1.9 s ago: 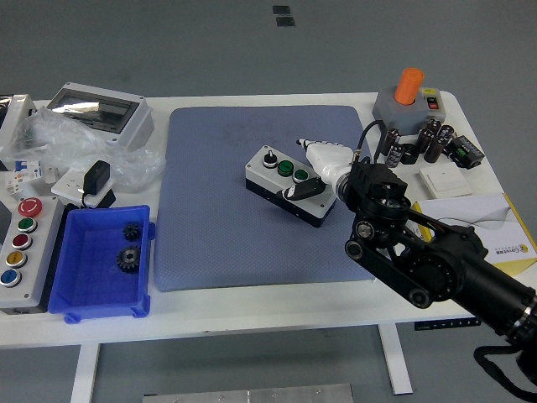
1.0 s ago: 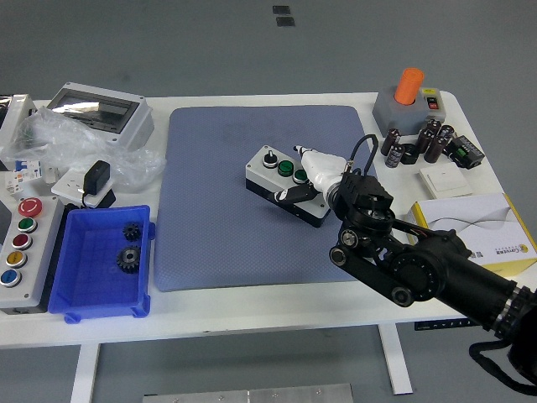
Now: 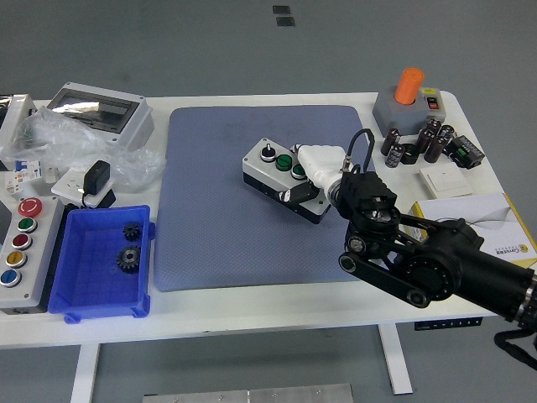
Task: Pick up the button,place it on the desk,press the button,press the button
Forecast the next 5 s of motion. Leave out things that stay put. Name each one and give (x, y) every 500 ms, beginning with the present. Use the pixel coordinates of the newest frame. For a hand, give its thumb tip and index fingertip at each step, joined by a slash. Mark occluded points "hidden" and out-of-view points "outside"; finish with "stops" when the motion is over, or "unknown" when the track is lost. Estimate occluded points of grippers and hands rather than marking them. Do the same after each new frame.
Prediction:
grey four-button control box: (288, 181) (266, 184) (260, 197) (263, 202) (270, 198) (275, 198) (281, 195) (286, 197) (291, 199) (295, 199) (295, 199)
right robot hand: (280, 196)/(292, 149) (267, 206)/(263, 152) (264, 220)/(250, 166) (269, 225)/(251, 173) (274, 221)/(258, 170) (280, 219)/(263, 170) (289, 215)/(266, 169) (292, 215)/(269, 166) (293, 215)/(275, 164) (298, 215)/(281, 163) (302, 214)/(283, 162)

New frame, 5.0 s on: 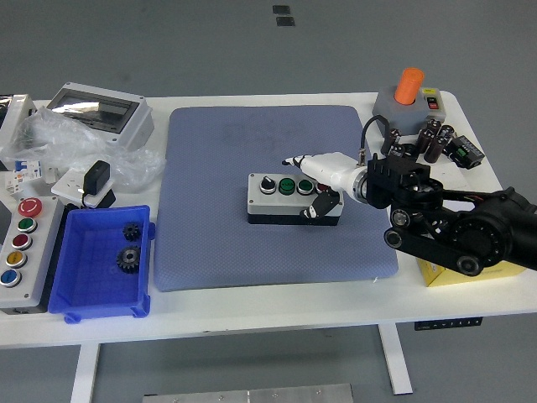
right robot hand: (302, 214)/(283, 162) (315, 201)/(300, 148) (341, 207)/(324, 156) (333, 196)/(315, 171) (336, 210)/(317, 186) (337, 213)/(318, 190) (337, 193)/(317, 172) (341, 203)/(322, 182) (339, 204)/(323, 181) (353, 143)/(340, 103) (396, 85)/(403, 16)

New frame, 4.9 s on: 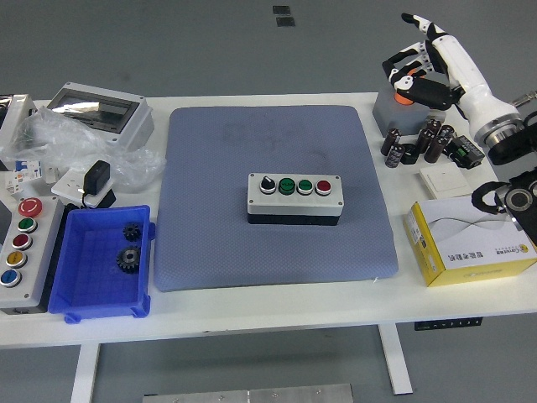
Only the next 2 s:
robot's right hand: (385, 64) (512, 82) outside outside unknown

